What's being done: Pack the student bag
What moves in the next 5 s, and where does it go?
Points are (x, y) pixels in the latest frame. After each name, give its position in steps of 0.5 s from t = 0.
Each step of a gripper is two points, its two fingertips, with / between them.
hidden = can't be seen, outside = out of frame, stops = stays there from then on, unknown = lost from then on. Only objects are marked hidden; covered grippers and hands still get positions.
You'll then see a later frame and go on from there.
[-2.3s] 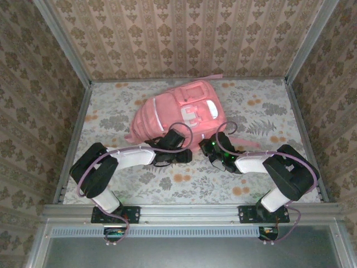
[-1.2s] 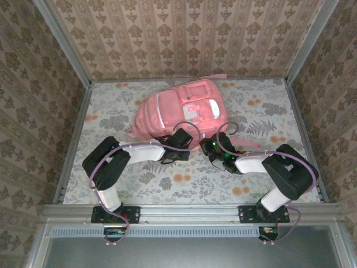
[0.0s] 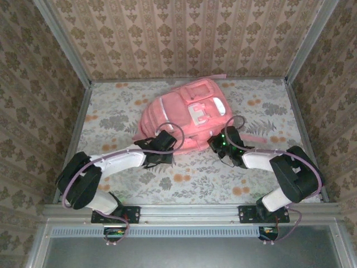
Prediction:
pink backpack: (186, 116) (191, 116) (194, 116) (197, 117) (197, 117) (197, 117) (200, 118) (199, 118) (190, 117) stops
robot's left gripper: (165, 156)/(165, 156) (164, 155)/(164, 155) (184, 159)/(185, 159) (194, 158)/(194, 159) (194, 158)/(194, 158) (195, 158)/(196, 158) (183, 155)/(184, 155) (171, 154)/(172, 154) (182, 157)/(182, 157) (189, 153)/(189, 153) (189, 154)/(190, 154)
robot's right gripper: (209, 141)/(210, 142) (214, 130)/(218, 135) (219, 140)/(225, 147) (209, 145)/(213, 153) (204, 145)/(207, 152) (206, 147)/(206, 147) (215, 146)/(215, 146) (221, 143)/(221, 144) (218, 130)/(226, 135) (214, 141)/(218, 147) (198, 145)/(202, 152)

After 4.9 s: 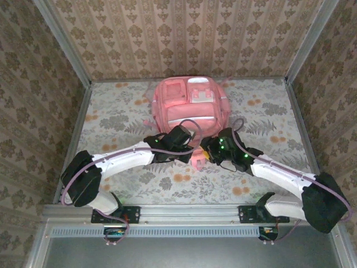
pink backpack: (190, 117) (190, 117) (191, 117) (192, 118) (195, 118) (197, 118) (198, 118) (198, 118) (200, 118) stops
robot's left gripper: (189, 153)/(190, 154) (189, 153)/(189, 154) (183, 150)/(184, 150) (174, 150)/(174, 150) (187, 153)/(187, 153) (205, 156)/(205, 156) (204, 157)/(204, 157) (197, 154)/(197, 154) (189, 153)/(190, 153) (203, 153)/(203, 153) (205, 155)/(205, 155)
robot's right gripper: (199, 145)/(203, 152) (197, 144)/(198, 147) (201, 142)/(201, 143) (206, 142)/(206, 143) (217, 139)/(221, 146) (214, 146)/(217, 154) (211, 148)/(211, 149) (212, 147)/(212, 147) (213, 142)/(217, 149) (214, 142)/(218, 150) (213, 146)/(213, 147)

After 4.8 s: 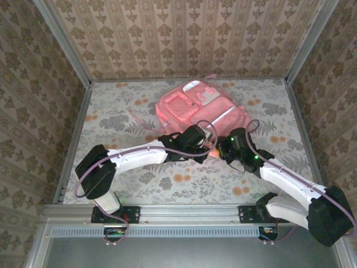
pink backpack: (202, 118) (202, 118) (202, 118) (202, 118) (202, 118) (201, 118) (200, 119) (195, 120) (189, 121) (182, 125) (180, 126)
robot's left gripper: (206, 154)/(207, 154) (199, 154)/(199, 154) (193, 152)/(193, 152) (187, 151)/(188, 151) (184, 149)/(184, 149) (179, 149)/(179, 149) (172, 146)/(172, 146) (167, 143)/(167, 143) (150, 139)/(150, 139) (139, 133)/(140, 133) (125, 127)/(144, 121)
robot's right gripper: (213, 143)/(215, 148) (213, 146)/(213, 147) (212, 146)/(213, 146) (213, 146)/(213, 147) (213, 147)/(213, 147) (209, 149)/(210, 149) (206, 150)/(206, 150) (200, 148)/(204, 153) (201, 141)/(214, 148) (209, 145)/(224, 150) (216, 132)/(235, 132)

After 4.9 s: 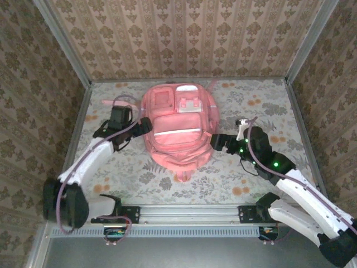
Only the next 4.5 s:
robot's left gripper: (130, 131)/(147, 125) (108, 128)/(129, 127) (98, 137)/(117, 133) (106, 126)/(125, 125) (106, 128)/(126, 127) (107, 128)/(126, 127) (107, 128)/(126, 127) (107, 127)/(126, 127) (109, 126)/(128, 126) (111, 125)/(130, 127)
robot's right gripper: (212, 137)/(230, 138) (224, 125)/(246, 119) (243, 126)/(264, 126) (249, 123)/(270, 124) (240, 123)/(259, 124) (237, 122)/(256, 122) stops

